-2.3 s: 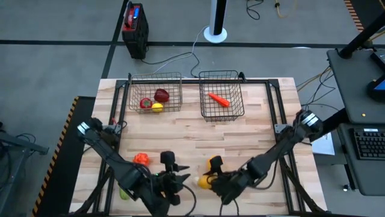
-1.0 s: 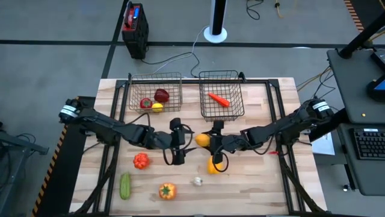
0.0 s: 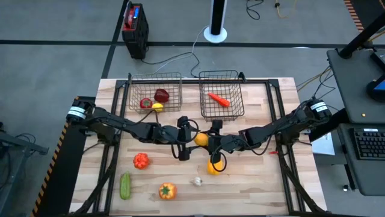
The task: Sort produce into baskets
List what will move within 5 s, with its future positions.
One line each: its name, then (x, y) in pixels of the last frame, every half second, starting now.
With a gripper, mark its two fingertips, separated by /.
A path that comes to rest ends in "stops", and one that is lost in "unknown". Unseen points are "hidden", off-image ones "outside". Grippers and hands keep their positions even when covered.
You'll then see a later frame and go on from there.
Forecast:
yellow-orange mango: (202, 139) (202, 140) (202, 140) (202, 138) (202, 135) (199, 131) (190, 122) (162, 95) hidden hidden (143, 84)
robot's left gripper: (200, 132)/(201, 145) (203, 133)/(203, 146) (203, 134)/(203, 145) (202, 133)/(203, 143) (202, 130)/(202, 140) (200, 128)/(201, 138) (190, 118)/(191, 127) (155, 91)/(160, 98) (144, 87)/(148, 93) (144, 83)/(148, 91) (142, 81)/(146, 89)
robot's right gripper: (199, 144)/(200, 133) (199, 144)/(200, 133) (200, 144)/(200, 133) (200, 145)/(201, 132) (200, 144)/(202, 130) (202, 139)/(204, 125) (207, 132)/(209, 119) stops

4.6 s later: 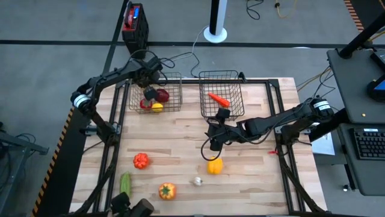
yellow-orange mango: hidden (143, 84) (144, 85) (144, 85) (146, 94) stops
robot's left gripper: (143, 83)/(147, 91) (141, 81)/(146, 89) (142, 81)/(147, 89) (142, 80)/(148, 88) (144, 81)/(150, 91) (155, 85)/(163, 96) (166, 99)/(173, 113) (167, 118)/(173, 134) (161, 163)/(161, 179) (150, 181)/(150, 196) (138, 169)/(138, 177)
robot's right gripper: (205, 131)/(208, 119) (205, 132)/(208, 119) (205, 131)/(208, 119) (205, 132)/(208, 119) (205, 131)/(208, 119) (206, 139)/(207, 126) (204, 153)/(202, 140) (199, 165)/(195, 151) (220, 171)/(220, 159) (226, 172)/(226, 161) (222, 170)/(221, 158)

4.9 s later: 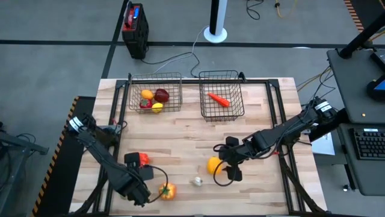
robot's left gripper: (137, 169)/(138, 179) (142, 171)/(142, 172) (137, 160)/(138, 161) (138, 156)/(139, 164) (139, 155)/(141, 167) (140, 155)/(142, 167) (138, 157)/(140, 172) (139, 154)/(141, 169) stops
robot's right gripper: (223, 170)/(223, 158) (223, 170)/(221, 159) (222, 168)/(221, 156) (218, 169)/(217, 158) stops

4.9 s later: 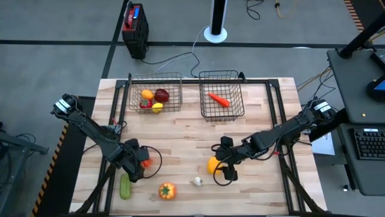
red-orange pumpkin: (144, 161) (147, 159) (149, 158) (152, 159) (160, 153) (178, 133) (196, 111) (207, 101) (212, 96) (211, 99) (209, 101)
robot's left gripper: (140, 154)/(142, 169) (143, 154)/(145, 169) (145, 153)/(148, 167) (146, 153)/(149, 167) (155, 151)/(158, 165) (177, 128)/(180, 143) (194, 105)/(195, 120) (205, 95)/(204, 109) (211, 91)/(209, 105) (212, 94)/(210, 107) (209, 96)/(207, 109)
robot's right gripper: (216, 169)/(216, 157) (216, 169)/(215, 157) (216, 169)/(216, 157) (216, 169)/(216, 157) (217, 168)/(216, 156) (219, 160)/(218, 147) (222, 159)/(220, 146) (227, 156)/(225, 142) stops

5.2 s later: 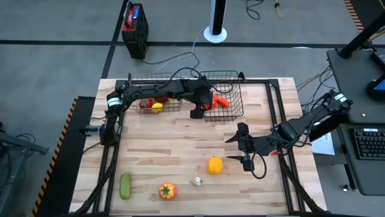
red-orange pumpkin: (209, 102) (209, 102) (210, 104) (212, 103) (214, 95) (215, 97) (214, 98) (212, 98) (210, 99) stops
robot's left gripper: (207, 97)/(206, 110) (207, 97)/(205, 110) (209, 98)/(207, 111) (210, 97)/(208, 110) (213, 88)/(211, 102) (214, 92)/(211, 105) (214, 93)/(212, 106) (209, 91)/(208, 105) (209, 93)/(207, 106) (208, 96)/(206, 109) (208, 97)/(206, 110)
robot's right gripper: (227, 156)/(226, 143) (227, 156)/(226, 143) (227, 156)/(226, 143) (227, 156)/(226, 143) (225, 146)/(227, 136) (232, 124)/(232, 124) (234, 120)/(234, 120) (233, 123)/(233, 123) stops

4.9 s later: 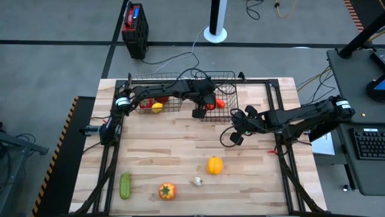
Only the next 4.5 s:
red-orange pumpkin: (210, 102) (211, 102) (213, 102) (219, 107) (224, 112) stops
robot's left gripper: (208, 97)/(206, 110) (209, 96)/(207, 110) (210, 95)/(208, 109) (209, 92)/(207, 106) (208, 87)/(207, 103) (204, 93)/(203, 110) (185, 110)/(184, 128) (150, 142)/(154, 158) (137, 157)/(144, 172) (142, 160)/(147, 177)
robot's right gripper: (233, 124)/(233, 124) (232, 124)/(232, 124) (232, 124)/(232, 124) (232, 124)/(232, 124) (232, 124)/(232, 124) (232, 123)/(232, 123) (230, 127)/(230, 127) (227, 130)/(227, 130) (227, 132)/(227, 132) (223, 149)/(223, 149)

